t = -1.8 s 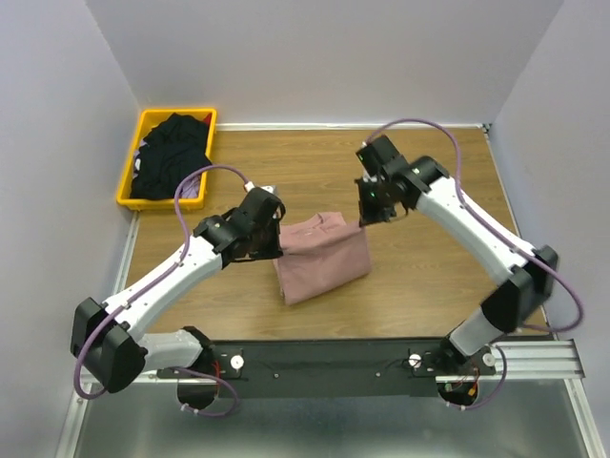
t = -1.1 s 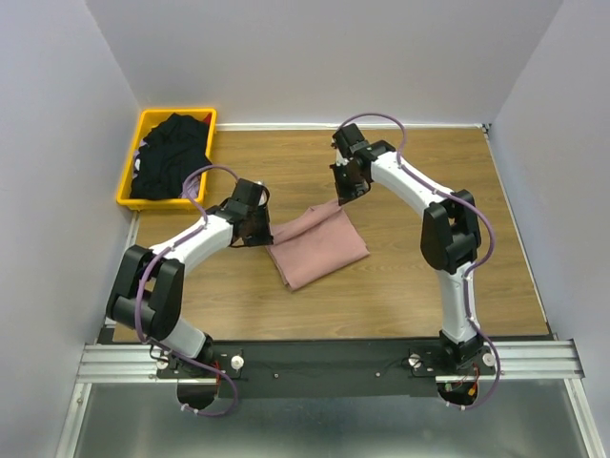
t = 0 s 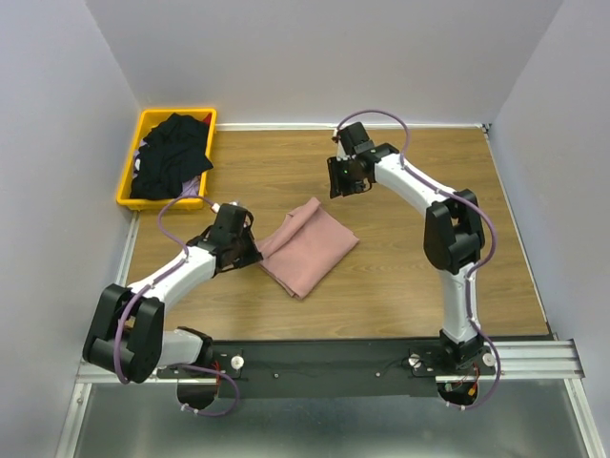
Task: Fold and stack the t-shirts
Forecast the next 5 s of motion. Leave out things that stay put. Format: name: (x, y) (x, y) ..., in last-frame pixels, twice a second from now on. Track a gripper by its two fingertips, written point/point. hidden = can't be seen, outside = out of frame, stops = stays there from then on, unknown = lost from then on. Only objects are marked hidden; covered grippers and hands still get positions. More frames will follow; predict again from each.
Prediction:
pink t-shirt: (306, 247) (304, 245) (303, 245) (305, 239) (309, 238) (313, 238) (311, 232) stops
robot's left gripper: (261, 257)/(261, 257) (252, 240)/(264, 234) (265, 258)/(265, 258) (260, 236)/(260, 236) (259, 201)/(264, 199) (281, 222)/(282, 221) (275, 209)/(278, 206) (296, 242)/(299, 240) (277, 254)/(278, 253) (259, 246)/(263, 243) (244, 240)/(259, 233)
robot's right gripper: (331, 197)/(341, 195) (328, 202)/(338, 201) (324, 236)/(332, 237) (334, 250)/(341, 253) (321, 210)/(328, 213) (315, 197)/(321, 200) (328, 194)/(334, 199) (338, 227)/(342, 234) (343, 244)/(349, 254) (285, 230)/(291, 236) (280, 244)/(290, 252)

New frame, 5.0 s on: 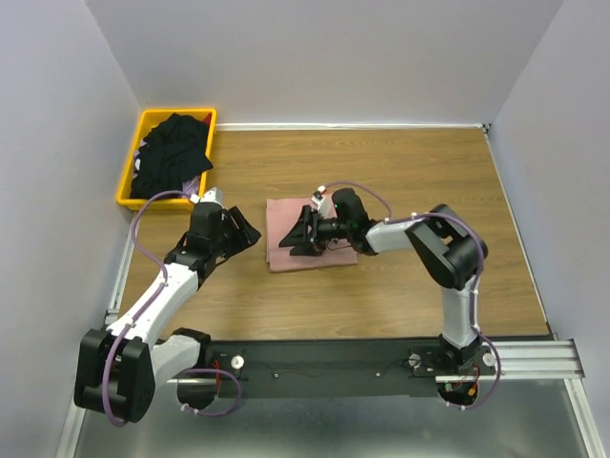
pink t-shirt: (311, 232) (311, 232) (318, 230) (354, 220) (397, 205) (405, 202) (412, 194) (436, 166) (452, 151) (462, 146) (462, 145)
robot's left gripper: (244, 240)/(259, 233) (253, 239)/(270, 235) (250, 225)/(266, 222) (223, 198)/(240, 196) (211, 201)/(228, 197) (213, 201)/(229, 197) (213, 201)/(229, 198) (214, 201)/(229, 198) (218, 206)/(233, 203) stops
robot's right gripper: (280, 244)/(290, 252) (331, 228)/(354, 229) (343, 241)/(359, 240) (376, 222)/(376, 222) (410, 169)/(428, 167) (369, 229)/(385, 221) (387, 221)/(387, 221) (408, 181)/(408, 181) (417, 159)/(417, 159) (431, 158)/(431, 158) (423, 153)/(431, 149)

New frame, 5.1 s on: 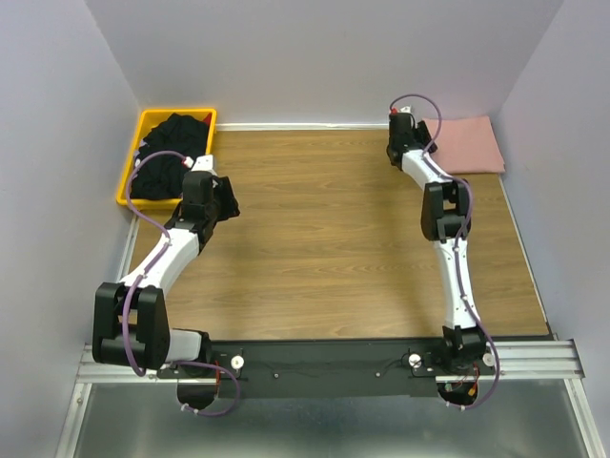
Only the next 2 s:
robot's left gripper: (219, 205)/(236, 202) (218, 195)/(239, 192) (166, 180)/(193, 174) (141, 228)/(166, 218) (144, 236)/(170, 223)
robot's right gripper: (420, 153)/(434, 147) (407, 129)/(440, 128) (479, 170)/(520, 181) (473, 204)/(510, 215) (474, 208)/(510, 219)

